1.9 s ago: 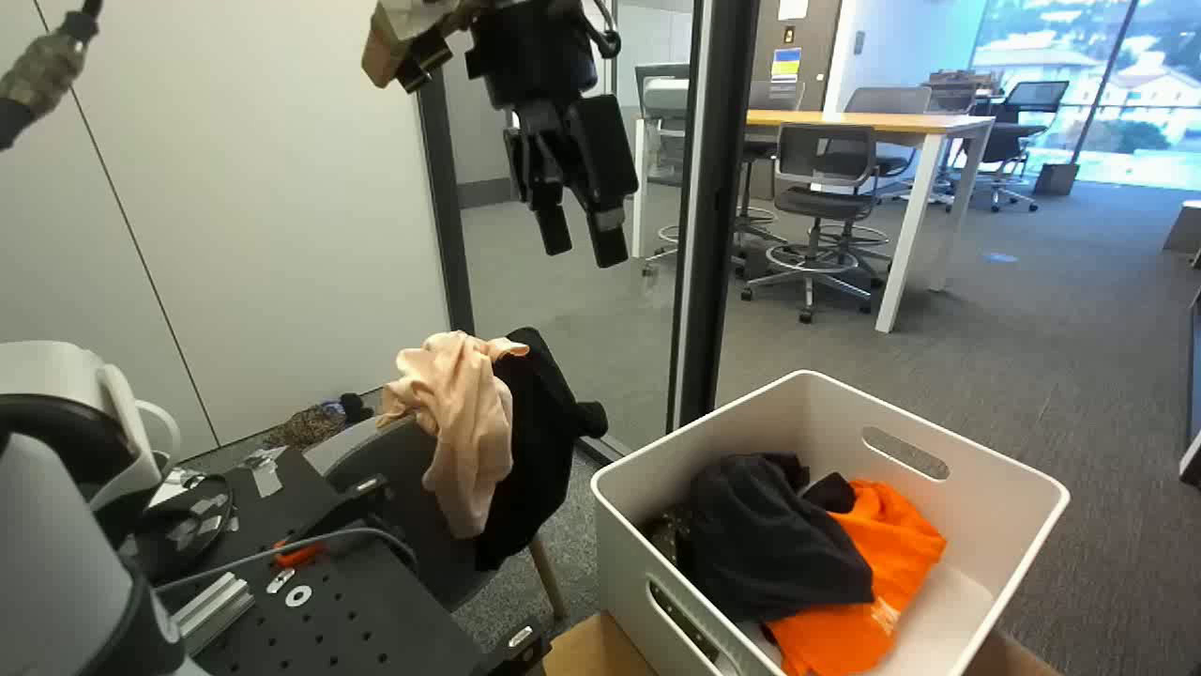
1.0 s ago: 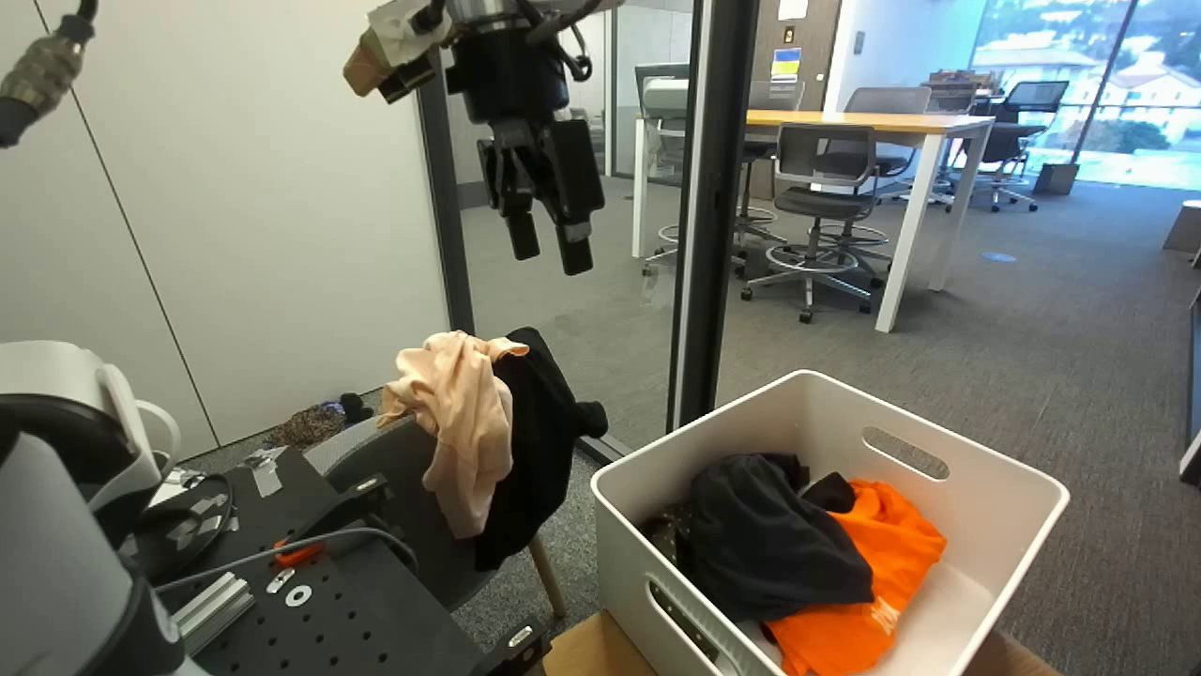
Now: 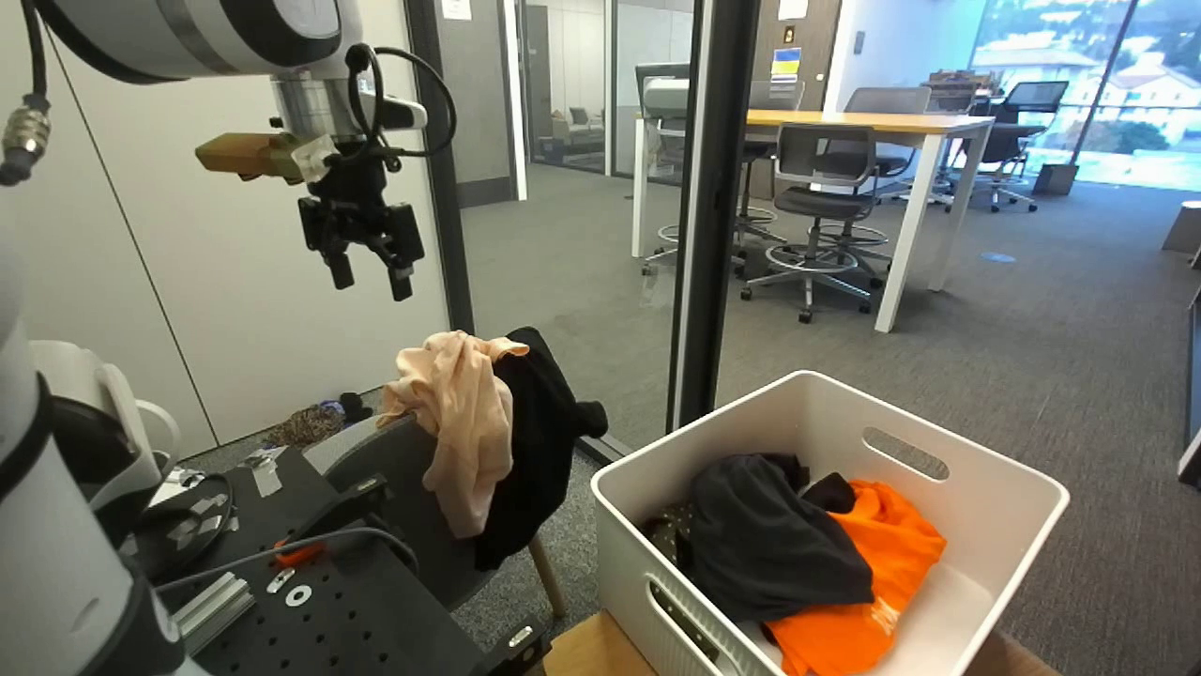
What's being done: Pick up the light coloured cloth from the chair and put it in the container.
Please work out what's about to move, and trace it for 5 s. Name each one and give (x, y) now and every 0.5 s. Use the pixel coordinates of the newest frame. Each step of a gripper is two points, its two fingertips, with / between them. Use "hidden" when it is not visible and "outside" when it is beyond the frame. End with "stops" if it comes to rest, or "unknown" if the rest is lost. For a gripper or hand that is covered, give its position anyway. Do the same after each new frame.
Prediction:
light peach cloth: (458, 417) (458, 417) (458, 417) (458, 417) (458, 420) (458, 422) (458, 424) (460, 427) (465, 427) (475, 423) (518, 412)
gripper: (403, 297)/(348, 288) (399, 327)/(340, 322) (418, 346)/(356, 352) (439, 350)/(381, 368) (445, 380)/(390, 400) (452, 386)/(398, 406) (458, 388)/(406, 409) (454, 398)/(427, 410) (447, 403)/(442, 405) (462, 394)/(458, 396) (514, 348)/(511, 351)

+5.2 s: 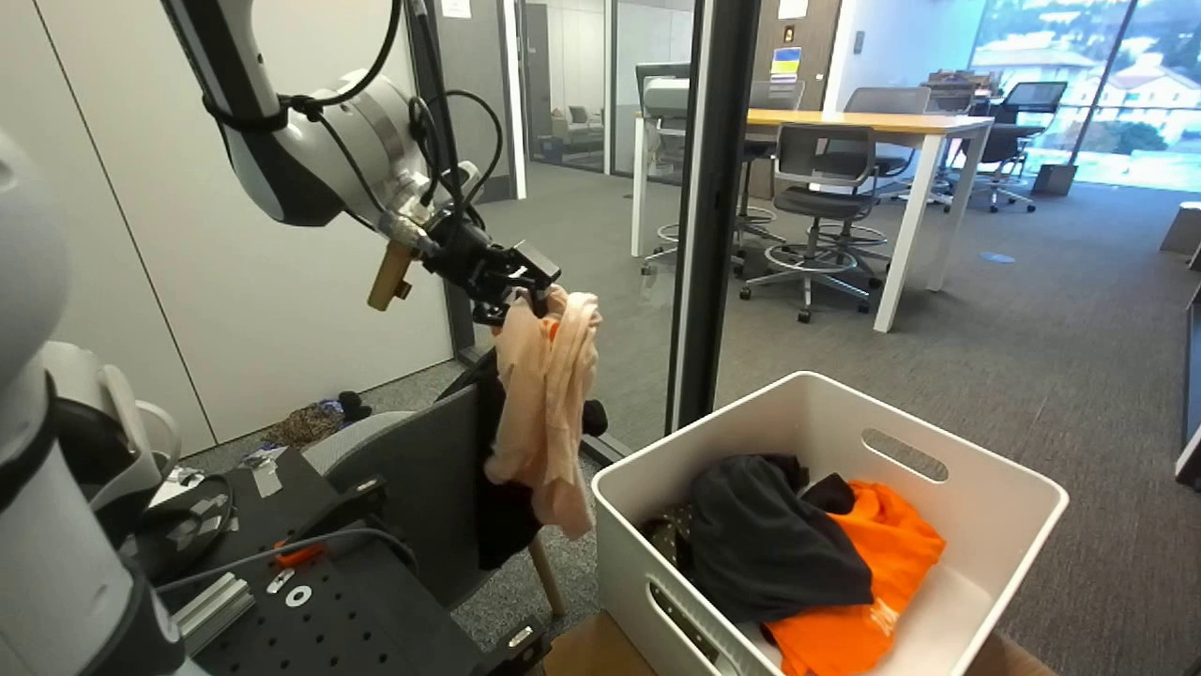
light peach cloth: (546, 406) (638, 339) (734, 285) (839, 417) (846, 503) (785, 528) (770, 556) (766, 574) (773, 580) (789, 586) (792, 584)
gripper: (555, 326)/(553, 329) (657, 262)/(655, 267) (760, 164)/(760, 171) (874, 242)/(874, 248) (885, 384)/(883, 385) (808, 443)/(806, 442) (773, 514)/(772, 510) (760, 541)/(760, 536) (739, 555)/(740, 525) (675, 547)/(682, 484) (644, 416)/(628, 372)

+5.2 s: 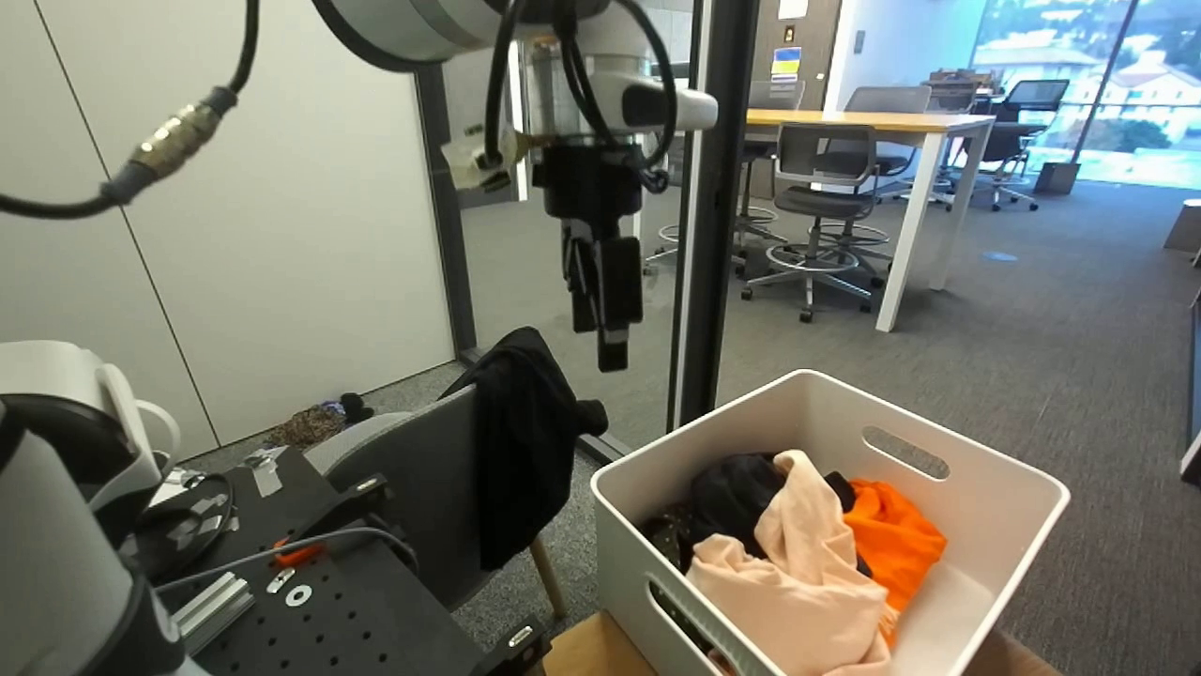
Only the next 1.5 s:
gripper: (617, 369)/(589, 335) (525, 243)/(480, 234) (362, 103)/(332, 112) (280, 51)/(253, 60)

